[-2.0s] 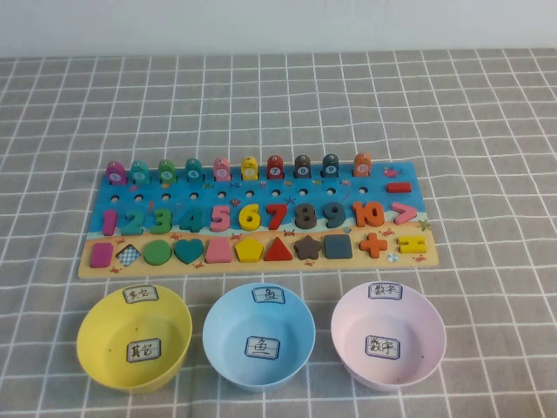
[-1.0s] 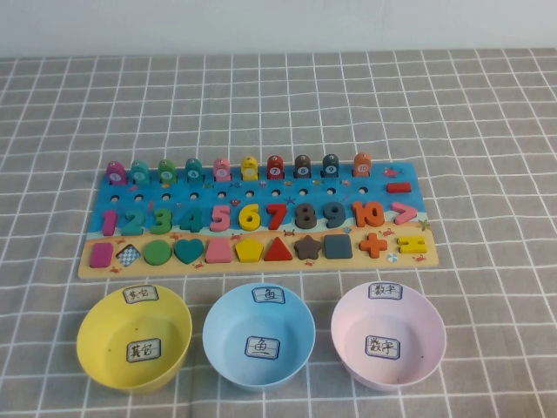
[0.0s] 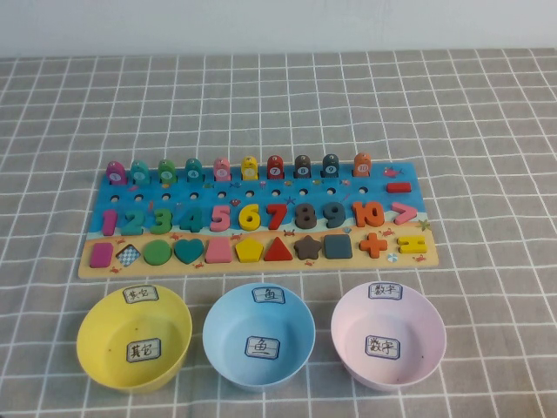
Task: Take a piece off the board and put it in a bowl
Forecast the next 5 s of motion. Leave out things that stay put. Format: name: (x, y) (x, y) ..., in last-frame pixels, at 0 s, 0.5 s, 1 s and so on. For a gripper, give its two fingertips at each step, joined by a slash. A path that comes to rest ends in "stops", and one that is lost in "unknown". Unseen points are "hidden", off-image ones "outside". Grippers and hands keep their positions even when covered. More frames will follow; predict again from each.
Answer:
robot's left gripper: outside (13, 263)/(13, 263) (89, 220)/(89, 220) (89, 250)/(95, 250) (85, 250)/(111, 249) (83, 261)/(109, 262) (86, 253)/(111, 254) (88, 258)/(112, 260) (92, 259)/(107, 260) stops

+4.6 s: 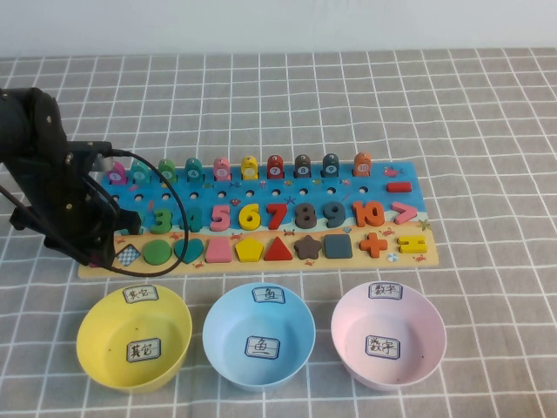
magenta rectangular block: (101, 254) (100, 249) (98, 245) (94, 214) hidden hidden hidden hidden hidden (138, 347) (138, 354)
robot's left gripper: (92, 260)/(107, 260) (92, 255)/(107, 256) (91, 250)/(106, 251) (83, 215)/(100, 217) (80, 309)/(98, 313) (104, 331)/(122, 334) (116, 333)/(133, 336) (121, 351)/(138, 353) (124, 343)/(140, 346) (129, 344)/(145, 347) (126, 353)/(146, 357)

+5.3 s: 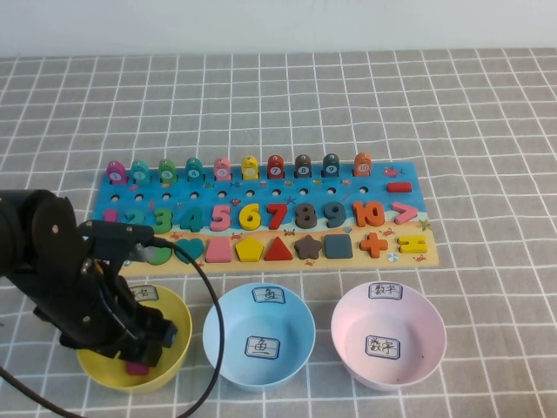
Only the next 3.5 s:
robot's left gripper: (120, 351)/(152, 358) (101, 309)/(105, 310) (53, 333)/(54, 333) (44, 332)/(45, 332) (18, 294)/(19, 294) outside outside outside

